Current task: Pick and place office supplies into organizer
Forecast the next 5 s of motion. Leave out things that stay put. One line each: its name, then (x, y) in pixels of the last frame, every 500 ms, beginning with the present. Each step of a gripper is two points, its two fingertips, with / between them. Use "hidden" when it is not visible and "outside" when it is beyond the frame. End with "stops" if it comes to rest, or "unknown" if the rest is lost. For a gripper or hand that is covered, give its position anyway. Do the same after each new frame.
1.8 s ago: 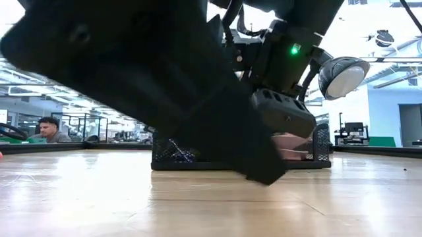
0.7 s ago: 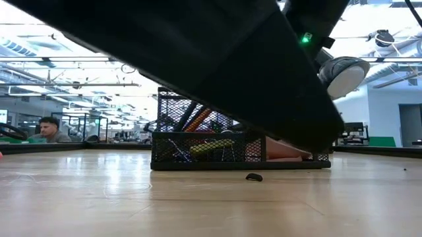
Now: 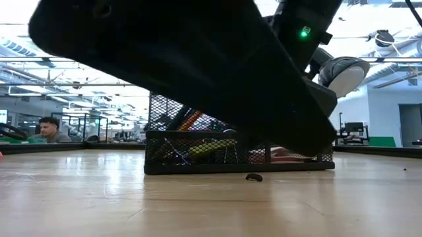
robot's left gripper: (335, 98)/(365, 104) (331, 91)/(355, 98) (287, 116)/(298, 130) (298, 55)/(309, 52) outside (190, 112)/(189, 120) (181, 155)/(182, 169) (176, 158)/(178, 171) (175, 157)/(179, 169) (175, 148)/(176, 161) (120, 11)/outside
robot's right gripper: (248, 148)/(242, 132) (250, 137)/(245, 128) (253, 104)/(253, 104) (270, 70)/(270, 70) (282, 59)/(282, 59) (267, 90)/(267, 90) (259, 110)/(259, 110) (265, 131)/(265, 131) (271, 130)/(271, 130) (270, 129)/(270, 129) (270, 67)/(270, 67)

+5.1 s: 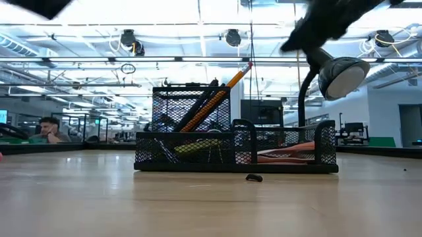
robot's left gripper: outside (6, 5)/outside outside outside outside outside outside outside outside outside outside
robot's right gripper: (279, 45)/(279, 45) (328, 8)/(328, 8) (336, 31)/(336, 31) (336, 47)/(336, 47) (337, 42)/(337, 42) stops

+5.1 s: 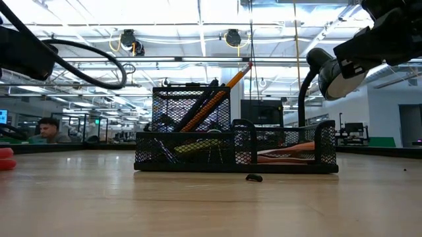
red-handled scissors: (0, 160) (0, 163) (0, 163) (5, 151) (10, 138) (94, 75) (178, 13) (212, 25) (206, 43) (199, 58) (194, 73)
robot's left gripper: outside outside outside outside (53, 136)/(53, 136) (140, 1)/outside outside outside (229, 2)/(231, 0) (211, 15)/(212, 13) (207, 47)/(208, 45)

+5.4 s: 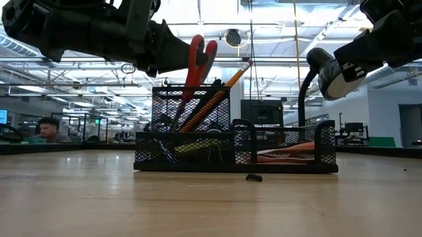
red-handled scissors: (191, 84) (207, 90) stops
robot's left gripper: (208, 53)/(209, 51) (207, 65)/(207, 60) (192, 24)/(191, 16) outside (124, 31)/(124, 31) (107, 50)/(107, 50) (97, 76)/(97, 76) (92, 48)/(92, 48) (90, 43)/(90, 43) (92, 50)/(91, 50) (93, 56)/(92, 55)
robot's right gripper: (336, 45)/(336, 45) (336, 45)/(336, 45) (337, 44)/(337, 44) (327, 22)/(327, 22) (299, 46)/(299, 46) (311, 41)/(311, 41) (317, 39)/(317, 39) (316, 48)/(316, 48) (317, 48)/(317, 48) (317, 50)/(317, 50) (317, 43)/(317, 43)

